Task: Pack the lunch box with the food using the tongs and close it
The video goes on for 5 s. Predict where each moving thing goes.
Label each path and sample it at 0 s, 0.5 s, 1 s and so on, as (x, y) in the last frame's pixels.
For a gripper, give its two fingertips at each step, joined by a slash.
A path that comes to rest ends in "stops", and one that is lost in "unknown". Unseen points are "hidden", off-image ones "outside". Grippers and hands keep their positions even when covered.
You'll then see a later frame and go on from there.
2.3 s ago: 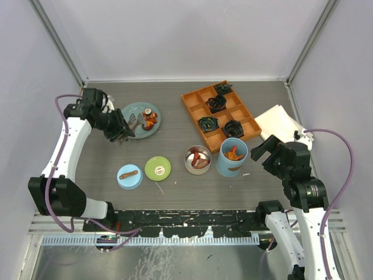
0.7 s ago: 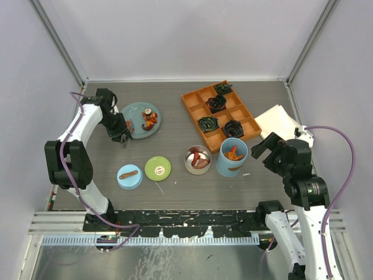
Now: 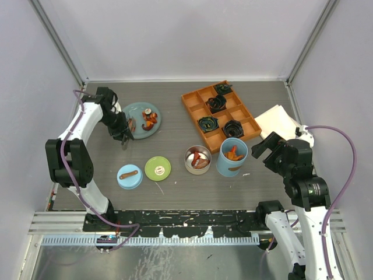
metal tongs: (128, 132) (126, 132) (126, 133) (126, 134) (126, 132) (128, 128) (145, 132) (177, 147) (185, 162) (185, 162) (168, 149)
orange toy shrimp: (131, 126) (131, 126) (131, 126) (131, 125) (131, 123) (133, 121) (155, 124) (194, 140) (203, 160) (205, 163) (205, 163)
robot's left gripper: (128, 141)/(132, 139) (128, 140)/(131, 138) (127, 141)/(131, 139) (127, 143)/(131, 141) (128, 142)/(131, 140) (128, 139)/(131, 138) (143, 137)/(146, 136) (175, 161)/(178, 160) (181, 174)/(184, 173) (181, 174)/(186, 174) (172, 159)/(177, 158)

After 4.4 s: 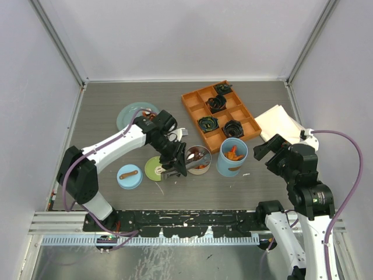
metal tongs: (188, 164) (170, 151) (153, 138) (138, 127) (137, 129) (136, 130) (140, 130) (164, 139) (177, 160) (177, 159) (174, 148)
dark red octopus tentacle: hidden hidden hidden (147, 128) (147, 128) (147, 126) (150, 125) (178, 133) (194, 154) (195, 156) (198, 159)
robot's left gripper: (181, 175)/(186, 175) (175, 162)/(179, 161) (145, 140)/(150, 138) (135, 136)/(140, 135) (135, 137)/(141, 137) (137, 138)/(141, 138) (136, 137)/(139, 137) (166, 153)/(169, 154) (172, 170)/(175, 171) (170, 168)/(175, 170) (171, 159)/(177, 161)

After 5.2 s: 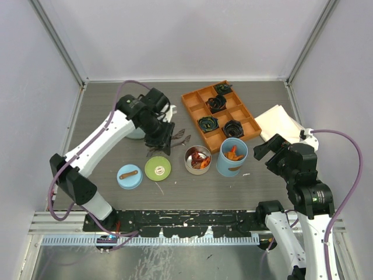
metal tongs: (171, 142) (148, 125) (135, 118) (135, 121) (135, 121) (133, 120) (147, 126) (176, 147) (174, 156) (173, 159) (157, 138)
reddish bacon piece: hidden (145, 116) (145, 116) (145, 116) (143, 116) (141, 113) (158, 118) (193, 140) (193, 149) (194, 156) (195, 156)
robot's left gripper: (162, 151)/(168, 153) (139, 130)/(145, 128) (128, 126)/(134, 124) (134, 131)/(139, 128) (135, 130)/(139, 128) (133, 130)/(135, 128) (149, 131)/(151, 130) (173, 164)/(176, 164) (171, 172)/(174, 172) (168, 169)/(173, 169) (153, 149)/(158, 148)

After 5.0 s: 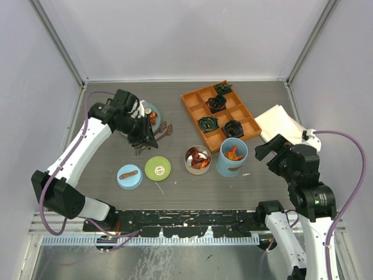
metal tongs: (155, 136) (142, 128) (136, 127) (137, 130) (138, 131) (137, 129) (135, 127) (143, 130) (171, 150) (177, 156) (178, 157)
orange salmon piece: hidden (149, 124) (149, 124) (147, 124) (146, 122) (144, 121) (142, 119) (153, 119) (184, 141) (190, 148) (199, 156)
robot's left gripper: (152, 148)/(157, 146) (139, 137)/(145, 135) (136, 137)/(141, 135) (138, 139)/(143, 138) (138, 140)/(144, 138) (138, 140)/(142, 138) (134, 138)/(138, 137) (139, 139)/(143, 138) (166, 160)/(170, 160) (172, 166)/(177, 166) (173, 165)/(179, 165)

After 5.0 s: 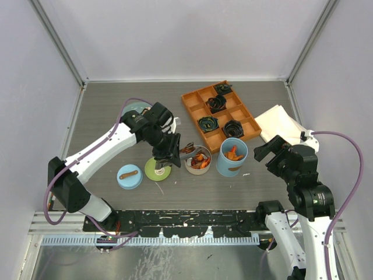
metal tongs: (178, 157) (165, 139) (151, 127) (141, 124) (142, 124) (144, 124) (143, 124) (139, 125) (151, 134) (168, 155) (173, 166)
red-brown sausage piece: hidden hidden hidden (149, 117) (148, 116) (146, 114) (145, 114) (143, 116) (159, 127) (183, 144) (192, 157)
robot's left gripper: (173, 165)/(180, 165) (170, 156)/(176, 156) (145, 134)/(151, 131) (138, 133)/(144, 130) (140, 134)/(145, 130) (145, 134)/(150, 129) (146, 133)/(148, 130) (139, 136)/(142, 133) (143, 142)/(146, 139) (165, 169)/(169, 168) (167, 178)/(172, 177)

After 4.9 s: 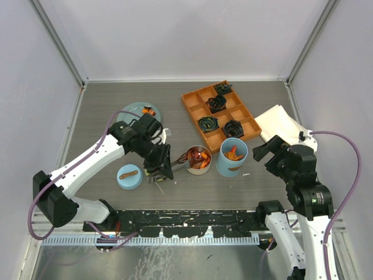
metal tongs: (173, 166) (173, 166) (162, 144) (151, 124) (140, 115) (139, 113) (139, 112) (139, 112) (137, 113) (161, 137) (173, 155)
small sushi roll: (147, 107) (147, 107) (147, 107) (147, 107) (147, 107) (147, 107) (147, 107) (146, 108) (144, 107) (173, 130) (187, 148)
robot's left gripper: (167, 178)/(172, 177) (166, 178)/(173, 177) (167, 163)/(172, 162) (148, 137)/(153, 134) (138, 122)/(143, 119) (136, 120)/(142, 117) (137, 121)/(143, 118) (138, 121)/(142, 119) (135, 121)/(139, 119) (161, 150)/(165, 148) (167, 166)/(171, 166)

